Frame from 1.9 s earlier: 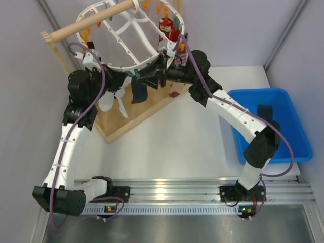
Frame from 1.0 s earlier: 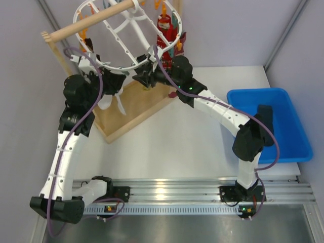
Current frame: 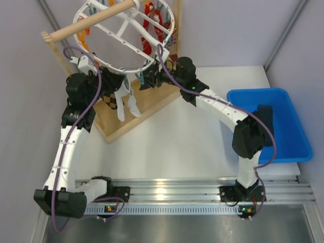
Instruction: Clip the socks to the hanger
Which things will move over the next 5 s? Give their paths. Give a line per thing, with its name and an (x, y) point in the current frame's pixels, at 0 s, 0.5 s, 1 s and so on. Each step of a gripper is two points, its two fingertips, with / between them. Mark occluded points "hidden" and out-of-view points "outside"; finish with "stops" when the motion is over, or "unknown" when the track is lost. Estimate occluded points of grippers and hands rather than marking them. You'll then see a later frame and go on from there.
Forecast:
dark navy sock: (147, 78) (152, 82) (156, 86) (158, 88) (160, 88) (157, 89) (156, 90) (151, 90) (153, 90) (151, 89) (150, 88)
robot's left gripper: (119, 77)/(123, 75) (119, 75)/(124, 74) (120, 75)/(125, 74) (127, 76)/(132, 76) (123, 77)/(129, 77) (132, 81)/(138, 82) (135, 76)/(144, 77) (132, 74)/(142, 72) (137, 72)/(142, 71) stops
robot's right gripper: (140, 77)/(144, 71) (141, 87)/(145, 78) (143, 81)/(145, 74) (143, 81)/(144, 79) (146, 81)/(146, 78) (144, 84)/(145, 82) (139, 85)/(141, 83) (139, 85)/(141, 83) (139, 85)/(141, 83) (140, 93)/(146, 84) (190, 80)/(202, 70)

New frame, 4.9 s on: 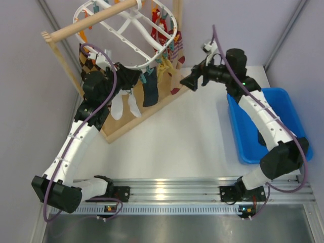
dark navy sock: (265, 126) (265, 126) (265, 126) (264, 127) (261, 131) (260, 133) (258, 126) (241, 88) (189, 94) (161, 102) (154, 101)
robot's right gripper: (180, 81)/(190, 70) (252, 101)/(267, 102) (254, 114)/(266, 116) (257, 111)/(263, 112) (247, 121)/(254, 120) (250, 117)/(258, 115) (254, 119)/(254, 119) (250, 83)/(250, 82) (182, 85)/(182, 85) (153, 98)/(153, 97) (148, 91)/(148, 90)

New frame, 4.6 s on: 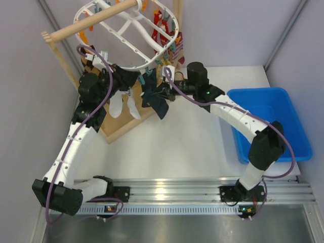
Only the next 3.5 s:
dark navy sock: (157, 103) (153, 100) (150, 98) (150, 98) (150, 97) (150, 93) (151, 93) (152, 91)
robot's left gripper: (137, 72)/(139, 72) (137, 72)/(139, 72) (137, 72)/(139, 72) (137, 72)/(139, 72) (137, 72)/(139, 72) (137, 72)/(140, 72) (130, 72)/(141, 73) (120, 85)/(137, 89)
robot's right gripper: (151, 94)/(151, 94) (147, 90)/(147, 90) (146, 87)/(146, 86) (147, 87)/(147, 87) (146, 86)/(147, 85) (144, 81)/(144, 80) (145, 80)/(145, 80) (154, 82)/(156, 75)

